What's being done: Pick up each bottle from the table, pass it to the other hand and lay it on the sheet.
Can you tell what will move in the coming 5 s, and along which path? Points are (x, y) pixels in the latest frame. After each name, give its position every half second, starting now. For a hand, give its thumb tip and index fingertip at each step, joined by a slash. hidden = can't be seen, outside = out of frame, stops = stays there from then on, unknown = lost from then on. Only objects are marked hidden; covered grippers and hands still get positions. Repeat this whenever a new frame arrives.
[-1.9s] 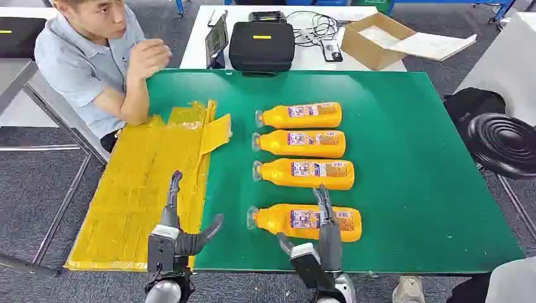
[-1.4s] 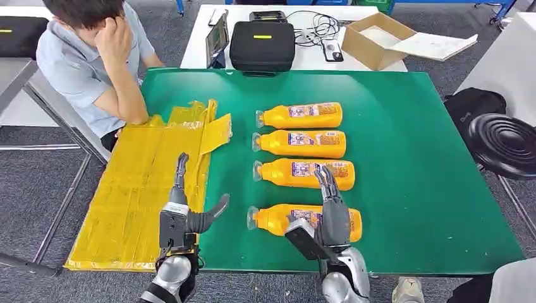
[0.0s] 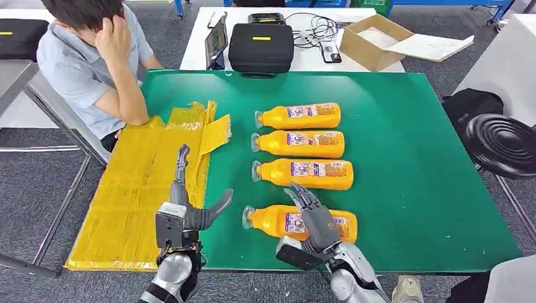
orange detergent bottle: (303, 223) (310, 219) (317, 215) (324, 211) (325, 215) (320, 211) (304, 201) (285, 191) (272, 190) (276, 182) (279, 178)
left robot hand: (230, 191)/(186, 146) (228, 190)/(183, 145) (226, 189)/(179, 144) (224, 187)/(176, 143) (218, 193)/(169, 148) (217, 192)/(167, 147) (219, 187)/(169, 143) (219, 184)/(168, 141) (211, 184)/(157, 142) (206, 192)/(160, 150) (213, 210)/(182, 165)
right robot hand: (283, 239)/(286, 189) (296, 237)/(298, 188) (309, 235)/(311, 186) (322, 233)/(323, 185) (339, 239)/(345, 191) (344, 237)/(349, 195) (333, 230)/(335, 192) (315, 224)/(318, 187) (300, 225)/(310, 186) (300, 222)/(319, 183) (301, 220)/(325, 181)
human hand on the left: (104, 23)/(112, 17) (93, 27)/(97, 23) (83, 31)/(82, 29) (72, 35)/(67, 35) (73, 34)/(68, 33) (71, 36)/(66, 36) (70, 39)/(64, 39) (71, 38)/(65, 38) (69, 36)/(64, 36) stops

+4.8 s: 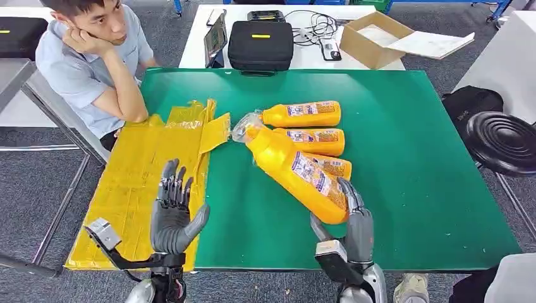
orange detergent bottle: (295, 172) (256, 186) (223, 198) (215, 197) (213, 207) (220, 210) (232, 213) (230, 206) (224, 202) (208, 194) (173, 179)
left robot hand: (206, 206)/(174, 161) (223, 217)/(194, 171) (235, 225)/(209, 179) (226, 221)/(200, 170) (200, 211)/(184, 156) (211, 213)/(197, 168) (233, 213)/(216, 174) (226, 198)/(211, 166) (216, 189)/(204, 160) (213, 189)/(189, 160) (199, 187)/(177, 156)
right robot hand: (312, 215)/(340, 179) (284, 227)/(303, 184) (260, 237)/(272, 188) (251, 240)/(262, 191) (244, 248)/(254, 201) (246, 250)/(256, 206) (249, 260)/(260, 209) (242, 266)/(261, 203) (252, 259)/(260, 203) (263, 250)/(273, 198) (270, 243)/(295, 191)
human hand on the left: (69, 33)/(64, 33) (68, 34)/(63, 34) (67, 35)/(62, 34) (68, 33)/(63, 32) (69, 33)/(64, 32) (70, 33)/(64, 32) (86, 25)/(81, 20) (100, 24)/(95, 21) (90, 29)/(85, 28) stops

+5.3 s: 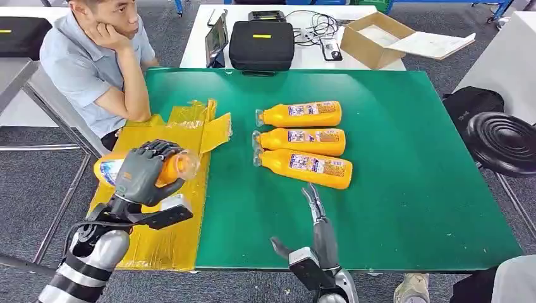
orange detergent bottle: (145, 168) (167, 184) (170, 183) (173, 181) (173, 181) (173, 181) (173, 181) (173, 174) (168, 143) (164, 111) (164, 105)
orange detergent bottle: (304, 167) (304, 167) (304, 167) (304, 167) (304, 167) (305, 175) (309, 209) (311, 202) (310, 198) (308, 194) (309, 191)
white cup with black lid: hidden hidden hidden hidden hidden hidden (524, 121) (503, 129) (490, 141) (478, 152) (464, 154)
left robot hand: (182, 182)/(182, 149) (199, 199)/(206, 169) (210, 202)/(216, 164) (221, 205)/(225, 158) (205, 188)/(185, 123) (182, 182)/(140, 112) (184, 183)/(138, 120) (182, 173)/(127, 119) (194, 172)/(143, 116) (205, 171)/(159, 113) (209, 170)/(165, 110)
right robot hand: (274, 240)/(303, 189) (264, 240)/(291, 188) (271, 237)/(288, 189) (278, 234)/(285, 189) (280, 236)/(287, 190) (279, 236)/(304, 185) (319, 225)/(339, 180) (330, 222)/(355, 177) (328, 217)/(347, 173) (325, 212)/(338, 168) (326, 208)/(335, 172)
human hand on the left: (92, 28)/(87, 27) (91, 28)/(86, 27) (102, 17)/(106, 15) (112, 6)/(126, 3) (200, 58)/(208, 61) (271, 159)/(271, 176) (259, 192)/(261, 209) (212, 168)/(217, 188) (207, 153)/(211, 167) (202, 139)/(205, 145) (202, 135)/(204, 140)
human hand on the right: outside outside outside outside outside outside (529, 129)/(502, 111) (503, 143)/(474, 125) (492, 154)/(465, 138) (480, 165)/(456, 151) (467, 165)/(446, 154)

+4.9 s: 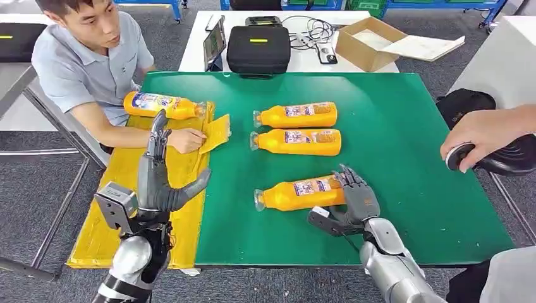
orange detergent bottle: (308, 193) (312, 185) (327, 176) (327, 167) (285, 175) (254, 181) (242, 183) (229, 184) (217, 183) (193, 174) (161, 162)
white cup with black lid: (461, 157) (478, 142) (533, 130) hidden hidden hidden hidden hidden hidden hidden hidden
left robot hand: (208, 171)/(163, 111) (214, 166)/(171, 105) (214, 177)/(167, 125) (241, 214)/(209, 157) (253, 219)/(224, 168) (252, 211)/(222, 169) (247, 204)/(215, 167) (242, 196)/(207, 165) (235, 192)/(194, 165) (213, 188)/(186, 158) (182, 182)/(185, 146)
right robot hand: (325, 209)/(334, 172) (331, 203)/(339, 171) (330, 209)/(343, 178) (324, 199)/(343, 170) (293, 203)/(311, 171) (267, 214)/(284, 175) (250, 225)/(269, 179) (234, 236)/(255, 183) (231, 239)/(245, 186) (237, 239)/(248, 189) (241, 244)/(258, 193)
human hand on the right: (463, 169)/(443, 156) (483, 147)/(459, 145) (531, 126)/(519, 123) outside outside outside outside outside outside outside outside

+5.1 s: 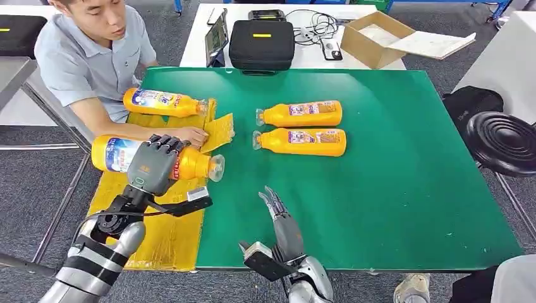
orange detergent bottle: (155, 159) (176, 169) (185, 173) (193, 179) (191, 183) (204, 198) (204, 200) (206, 199) (195, 196) (157, 141) (157, 123)
orange detergent bottle: (301, 141) (301, 141) (301, 141) (301, 141) (301, 141) (301, 141) (314, 153) (318, 204) stops
left robot hand: (176, 181)/(184, 143) (198, 189)/(205, 156) (206, 195)/(212, 160) (211, 198)/(213, 162) (211, 203)/(210, 164) (195, 229)/(209, 174) (201, 229)/(204, 157) (193, 213)/(173, 146) (195, 216)/(166, 156) (209, 220)/(172, 162) (223, 213)/(189, 153)
right robot hand: (242, 244)/(260, 193) (242, 246)/(256, 194) (243, 246)/(258, 195) (243, 244)/(260, 193) (245, 240)/(263, 190) (251, 239)/(273, 190) (250, 239)/(271, 190) (283, 215)/(318, 168) (315, 211)/(361, 172) (341, 229)/(368, 186) (344, 227)/(359, 184)
human hand on the left: (204, 133)/(207, 138) (204, 133)/(207, 138) (204, 132)/(206, 137) (204, 132)/(206, 137) (202, 132)/(204, 138) (224, 115)/(229, 122) (277, 147)/(279, 159) (275, 196)/(275, 211) (229, 187)/(226, 210) (187, 132)/(186, 151) (184, 131)/(186, 143)

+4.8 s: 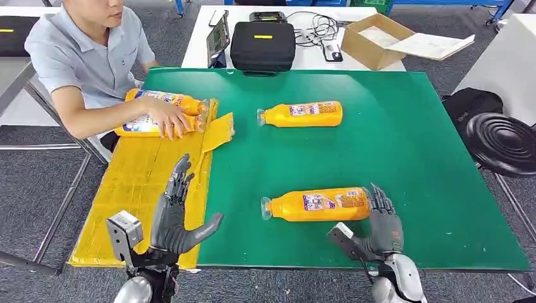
orange detergent bottle: (318, 205) (317, 203) (316, 203) (315, 201) (314, 198) (313, 200) (313, 208) (323, 203) (338, 187) (354, 174) (367, 171)
white cup with black lid: hidden hidden (525, 185) (524, 196) (523, 204) hidden hidden hidden hidden hidden hidden
left robot hand: (220, 216)/(186, 157) (228, 209)/(193, 146) (229, 207)/(196, 146) (232, 199)/(202, 137) (236, 192)/(207, 129) (235, 189)/(203, 126) (226, 186)/(184, 126) (220, 191)/(176, 136) (219, 202)/(179, 152) (222, 215)/(189, 167) (244, 241)/(221, 183)
right robot hand: (343, 230)/(364, 188) (346, 221)/(352, 178) (345, 222)/(360, 179) (343, 218)/(357, 179) (341, 214)/(354, 178) (344, 215)/(354, 179) (348, 222)/(356, 186) (359, 220)/(374, 182) (374, 208)/(402, 170) (388, 199)/(429, 158) (398, 196)/(453, 146)
human hand on the left: (186, 113)/(189, 129) (180, 157)/(181, 165) (186, 151)/(186, 159) (186, 152)/(186, 160) (187, 153)/(187, 161) (185, 153)/(185, 161) (187, 153)/(189, 159) stops
human hand on the right: outside outside (532, 198)/(505, 183) (529, 209)/(502, 194) (528, 215)/(501, 202) outside outside outside outside outside outside

